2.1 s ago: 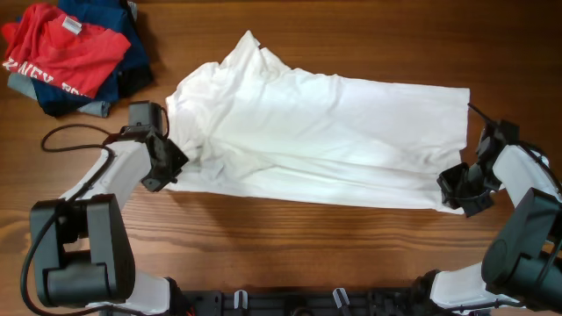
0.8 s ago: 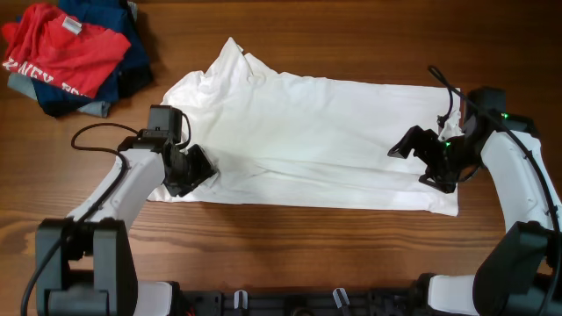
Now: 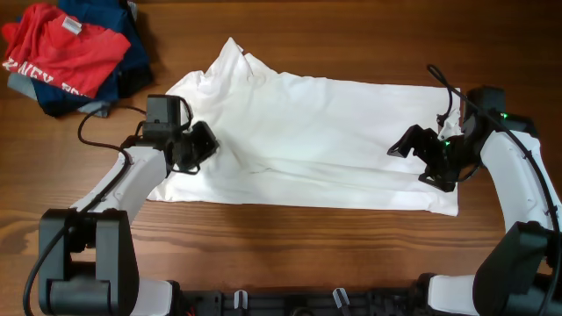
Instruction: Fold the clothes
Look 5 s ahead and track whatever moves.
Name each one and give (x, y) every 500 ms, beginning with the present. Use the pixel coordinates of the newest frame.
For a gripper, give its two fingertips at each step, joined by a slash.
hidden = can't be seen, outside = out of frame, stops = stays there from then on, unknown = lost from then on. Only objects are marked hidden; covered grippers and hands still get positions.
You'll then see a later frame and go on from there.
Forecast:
white t-shirt: (297, 140) (297, 140) (297, 140) (297, 140) (297, 139) (298, 138) (292, 141) (283, 144) (274, 148) stops
robot's left gripper: (213, 143)/(213, 143) (207, 112)/(228, 96) (209, 155)/(233, 136) (216, 158)/(237, 143) (226, 150)/(228, 148) (223, 119)/(237, 108) (200, 162)/(229, 137) (172, 187)/(204, 163) (145, 202)/(171, 171) stops
robot's right gripper: (390, 153)/(419, 177) (390, 153)/(419, 177) (391, 153)/(420, 178) (392, 153)/(421, 178) (392, 154)/(422, 178) (392, 153)/(422, 178) (392, 156)/(421, 180) (395, 161)/(425, 186) (393, 181)/(410, 196) (383, 172)/(399, 188) (386, 165)/(405, 184)

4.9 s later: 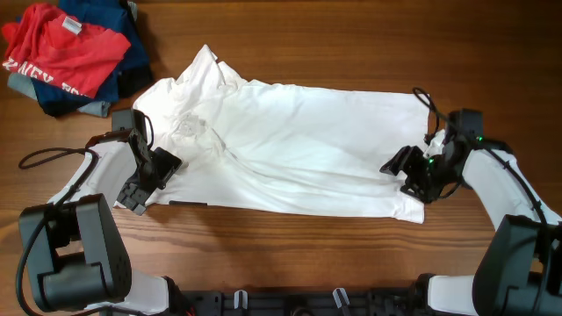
robot's left gripper: (142, 205)/(167, 172) (142, 205)/(167, 173) (142, 205)/(167, 173) (142, 205)/(167, 173) (141, 204)/(167, 172) (136, 192)/(163, 161) (155, 164)/(185, 140) (212, 173)/(212, 173) (201, 178)/(203, 177) (180, 182)/(182, 180) (165, 209)/(165, 209)
robot's right gripper: (383, 169)/(401, 187) (376, 173)/(398, 191) (376, 177)/(396, 196) (377, 179)/(392, 195) (383, 166)/(397, 180) (400, 140)/(415, 155) (392, 153)/(397, 156) (378, 202)/(378, 202) (385, 209)/(386, 210) (395, 207)/(397, 209) (409, 207)/(410, 209)

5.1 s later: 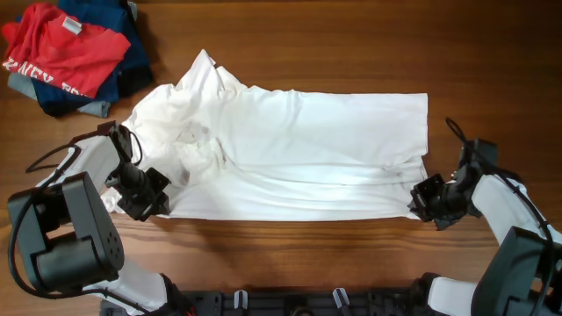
white t-shirt: (264, 155) (267, 159) (269, 161) (269, 161) (269, 161) (269, 161) (269, 161) (269, 161) (269, 161) (270, 162) (273, 163)
robot's left gripper: (165, 212)/(165, 212) (171, 230)/(171, 230) (146, 173)/(176, 144) (170, 69)/(208, 51) (174, 70)/(207, 59) (184, 71)/(204, 67) (190, 70)/(197, 68) (191, 70)/(197, 68) (194, 69)/(194, 69) (192, 77)/(192, 76) (182, 87)/(182, 87)
robot's right gripper: (412, 207)/(413, 209) (450, 184)/(451, 185) (447, 74)/(470, 105) (405, 59)/(441, 80) (394, 86)/(430, 101) (401, 88)/(438, 101) (398, 91)/(435, 103) (402, 95)/(426, 105) (416, 103)/(422, 106) (423, 110)/(424, 110) (436, 111)/(436, 112)

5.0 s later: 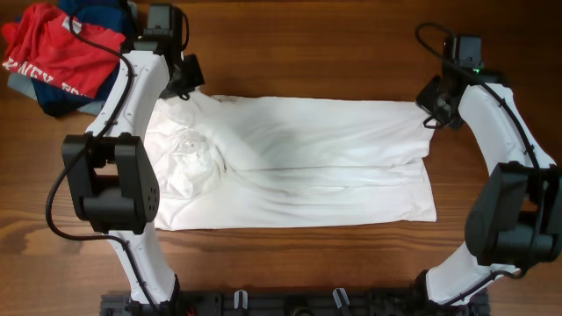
white t-shirt: (273, 163) (275, 176) (274, 182) (272, 188) stops
robot's left gripper: (182, 87)/(182, 87) (144, 125)/(144, 125) (140, 149)/(140, 149) (137, 162)/(138, 162) (147, 190)/(147, 190) (134, 204)/(158, 191) (128, 194)/(158, 176) (138, 181)/(175, 155) (138, 178)/(175, 153) stops
robot's right gripper: (436, 111)/(436, 112) (443, 135)/(443, 135) (446, 146)/(447, 146) (445, 166)/(445, 166) (440, 183)/(440, 183) (426, 175)/(449, 199) (427, 149)/(462, 179) (425, 141)/(457, 167) (428, 162)/(455, 191) (419, 178)/(444, 206) (407, 179)/(429, 202)

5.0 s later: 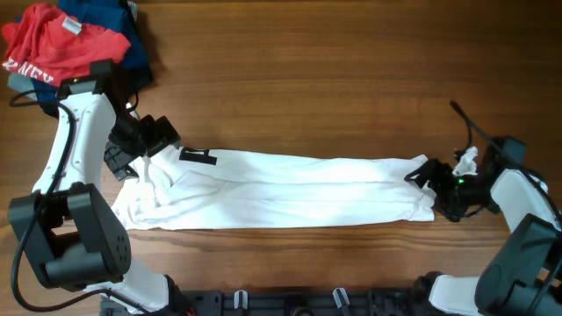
white t-shirt: (270, 190) (269, 191) (264, 191) (255, 191) (261, 191) (258, 191) (254, 191) stops
robot's right gripper: (407, 179)/(429, 202) (413, 201)/(414, 202) (415, 192)/(416, 193) (378, 196)/(379, 197) (405, 196)/(406, 197) (387, 182)/(388, 182) (335, 196)/(344, 197) (316, 172)/(359, 176) (337, 196)/(349, 197) (313, 208)/(320, 209) (325, 187)/(332, 188)

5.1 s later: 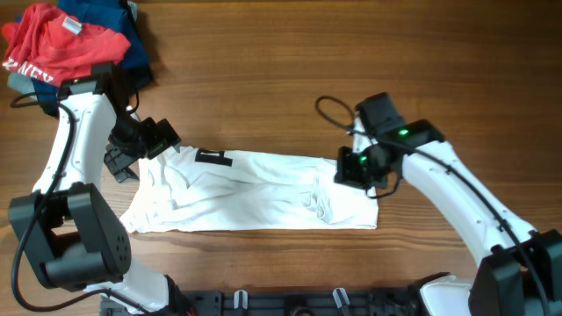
white t-shirt: (252, 191) (253, 190) (260, 187) (262, 186) (265, 188) (268, 189) (268, 189) (268, 188) (268, 188) (268, 188) (262, 189)
robot's right gripper: (337, 179)/(339, 180) (331, 177)/(335, 178) (350, 158)/(353, 159) (344, 163)/(350, 165) (345, 189)/(353, 194) (369, 155)/(405, 171) (369, 181)/(400, 200) (372, 195)/(375, 197) (394, 185)/(395, 185) (356, 188)/(358, 189) (315, 184)/(327, 188)

